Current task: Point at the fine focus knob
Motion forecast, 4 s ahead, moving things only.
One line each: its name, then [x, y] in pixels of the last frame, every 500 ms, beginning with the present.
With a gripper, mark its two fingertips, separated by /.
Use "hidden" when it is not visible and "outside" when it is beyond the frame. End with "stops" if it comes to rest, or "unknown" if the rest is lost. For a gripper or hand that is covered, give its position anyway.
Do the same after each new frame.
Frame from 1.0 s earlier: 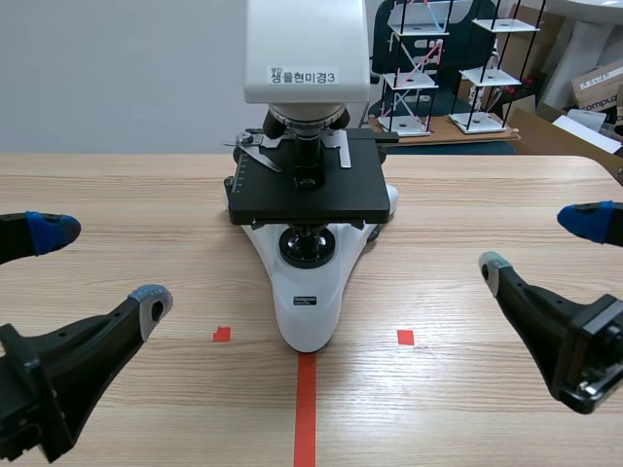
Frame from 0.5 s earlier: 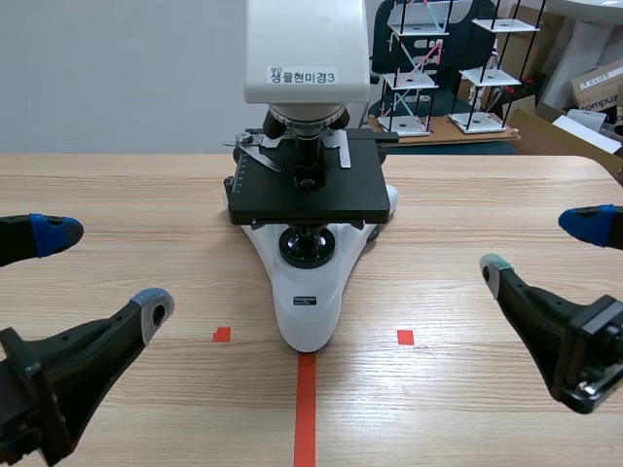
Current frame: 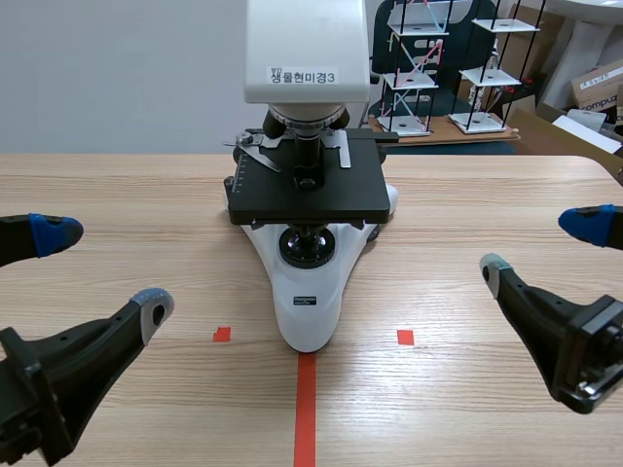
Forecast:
robot's right gripper: [495, 262]/[568, 218] [536, 267]/[536, 267] [557, 237]/[558, 237] [505, 162]/[505, 162] [453, 154]/[453, 154] stops

